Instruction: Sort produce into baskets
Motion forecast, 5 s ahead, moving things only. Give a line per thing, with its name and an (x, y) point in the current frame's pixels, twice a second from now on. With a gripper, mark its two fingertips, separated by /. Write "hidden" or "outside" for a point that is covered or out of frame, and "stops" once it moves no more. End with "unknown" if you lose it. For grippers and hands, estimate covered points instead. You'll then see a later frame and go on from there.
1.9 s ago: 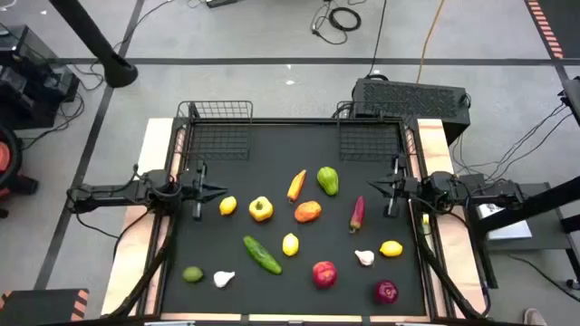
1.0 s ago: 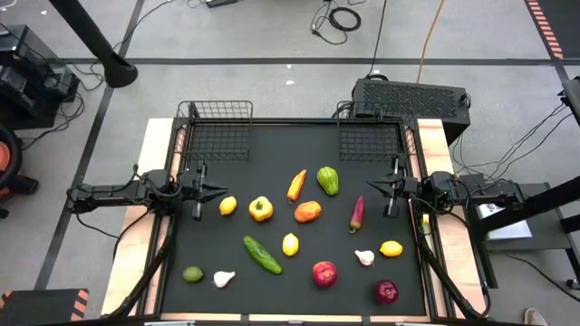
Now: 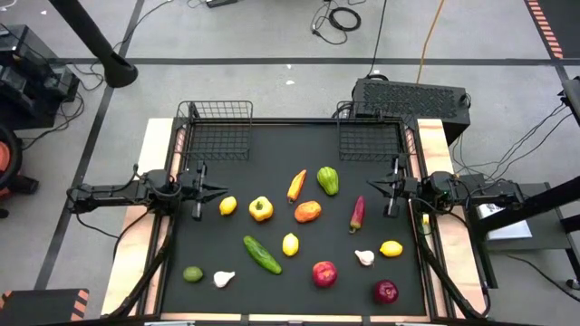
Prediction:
left gripper: (228, 188)/(228, 190) (228, 188)/(228, 190) (228, 188)/(228, 190) (228, 188)/(228, 190) (228, 188)/(228, 190) (228, 188)/(228, 190) (228, 187)/(228, 189) (227, 185)/(227, 187) (213, 164)/(213, 167) (223, 172)/(223, 174) (233, 180)/(233, 182)
right gripper: (367, 181)/(367, 183) (367, 181)/(367, 183) (367, 181)/(367, 183) (367, 181)/(367, 183) (366, 182)/(366, 184) (365, 182)/(365, 185) (375, 166)/(375, 168) (368, 168)/(368, 169) (359, 175)/(359, 177) (353, 179)/(353, 181) (347, 183)/(347, 185)

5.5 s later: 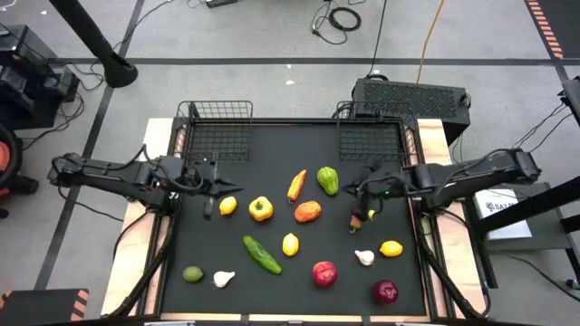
green chayote: (328, 180) (328, 180) (328, 180) (328, 180) (325, 179) (322, 177) (319, 174) (318, 182) (317, 192) (316, 192) (315, 177)
right gripper: (342, 187)/(341, 189) (345, 187)/(339, 197) (340, 182)/(328, 196) (338, 179)/(323, 191) (335, 177)/(319, 188) (333, 175)/(317, 186) (330, 173)/(316, 184) (327, 177)/(318, 191) (324, 183)/(321, 201) (322, 183)/(319, 201) (323, 171)/(316, 188)

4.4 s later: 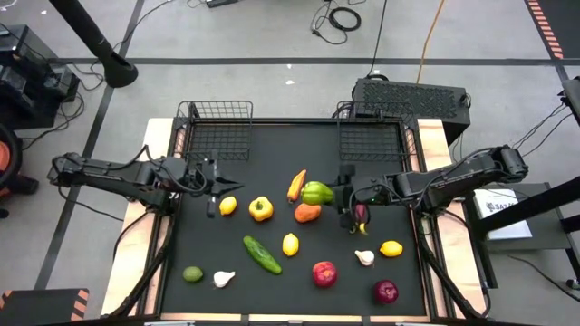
green chayote: (317, 194) (312, 184) (329, 148) (347, 122) (353, 130) (351, 136) stops
left gripper: (245, 184)/(245, 186) (253, 186)/(253, 187) (253, 186)/(253, 187) (253, 186)/(253, 187) (253, 186)/(253, 187) (253, 185)/(253, 187) (251, 177)/(251, 180) (237, 190)/(238, 197) (225, 194)/(231, 210) stops
right gripper: (323, 184)/(321, 203) (319, 177)/(314, 195) (339, 147)/(326, 159) (358, 125)/(341, 131) (364, 128)/(343, 133) (358, 138)/(338, 152) (340, 176)/(333, 197) (332, 186)/(327, 209) (328, 191)/(323, 212) stops

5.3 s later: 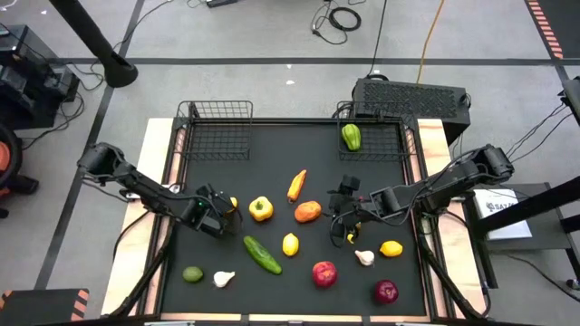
yellow lemon: (228, 206) (231, 205) (237, 195) (239, 193) (239, 186) (231, 158) (226, 125) (225, 134) (223, 143) stops
left gripper: (226, 196)/(236, 212) (230, 197)/(235, 211) (236, 188)/(237, 202) (241, 185)/(237, 199) (239, 179)/(238, 194) (223, 155)/(235, 167) (218, 122)/(231, 130) (220, 125)/(235, 138) (222, 127)/(238, 143) (228, 141)/(242, 161) (236, 158)/(246, 179)
right gripper: (328, 191)/(323, 213) (328, 191)/(323, 213) (328, 191)/(323, 213) (328, 191)/(323, 213) (328, 191)/(323, 213) (328, 191)/(323, 213) (328, 191)/(323, 213) (328, 191)/(323, 213) (324, 195)/(320, 218) (318, 200)/(316, 223) (312, 201)/(312, 224)

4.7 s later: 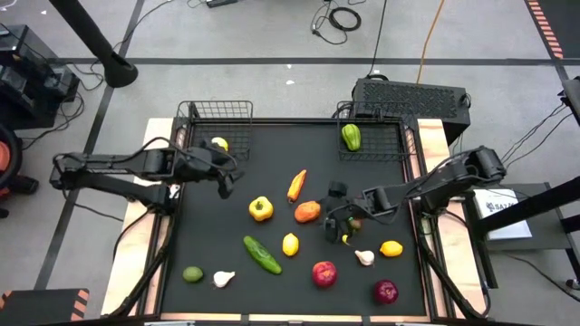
orange oval fruit: (307, 212) (306, 212) (300, 213) (294, 217) (292, 218) (291, 219) (291, 219) (296, 212) (310, 190) (341, 138) hidden
left gripper: (232, 152)/(245, 174) (238, 161)/(246, 183) (243, 164)/(250, 185) stops
right gripper: (316, 201)/(314, 224) (310, 201)/(310, 224) (305, 202)/(307, 225) (302, 205)/(304, 228) (294, 208)/(297, 233) (291, 209)/(295, 232) (290, 208)/(294, 230) (295, 202)/(299, 223) (310, 180)/(311, 201) (360, 127)/(349, 142) (387, 124)/(374, 133)

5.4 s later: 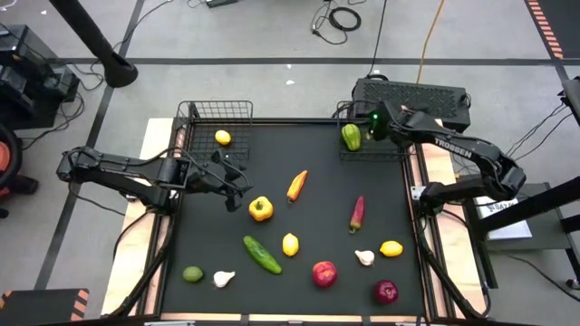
left gripper: (246, 167)/(253, 187) (246, 167)/(253, 187) (247, 167)/(253, 187) (254, 178)/(256, 200) (260, 189)/(259, 213) (260, 192)/(259, 216) (260, 193)/(259, 218) (260, 195)/(259, 220) (260, 197)/(259, 221) stops
right gripper: (396, 129)/(382, 138) (400, 129)/(379, 140) (369, 152)/(354, 169) (352, 168)/(342, 187) (336, 183)/(329, 206) (331, 187)/(324, 209) stops

